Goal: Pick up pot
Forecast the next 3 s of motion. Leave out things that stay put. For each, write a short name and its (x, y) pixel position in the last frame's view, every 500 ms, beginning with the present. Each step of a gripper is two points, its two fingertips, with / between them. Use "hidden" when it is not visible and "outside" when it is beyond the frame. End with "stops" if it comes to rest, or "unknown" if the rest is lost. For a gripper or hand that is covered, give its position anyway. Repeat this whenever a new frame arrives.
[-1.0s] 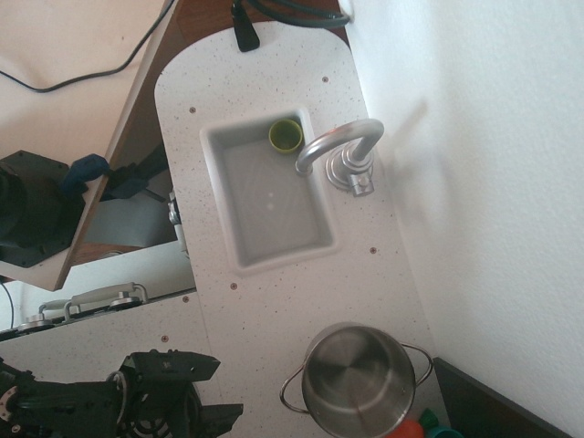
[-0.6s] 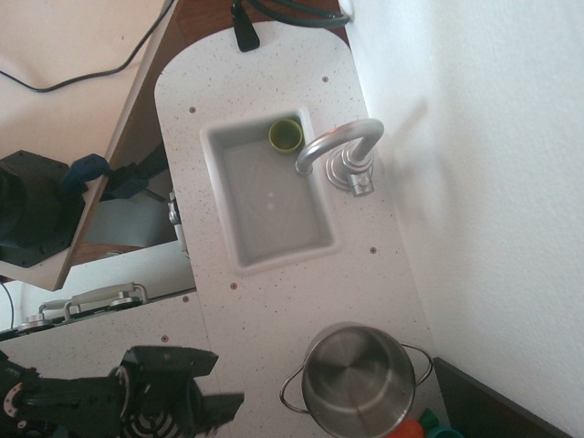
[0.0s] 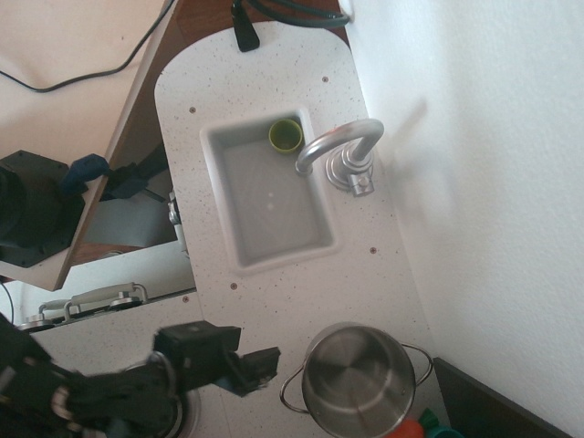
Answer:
steel pot: (358, 381) (358, 381) (358, 381) (351, 381) (328, 381) (295, 396) (253, 436)
black robot gripper: (241, 332)/(278, 353) (302, 357)/(300, 382) (315, 370)/(308, 391) (312, 372)/(304, 387) (300, 375)/(293, 385) (272, 384)/(266, 394) (234, 388)/(236, 400)

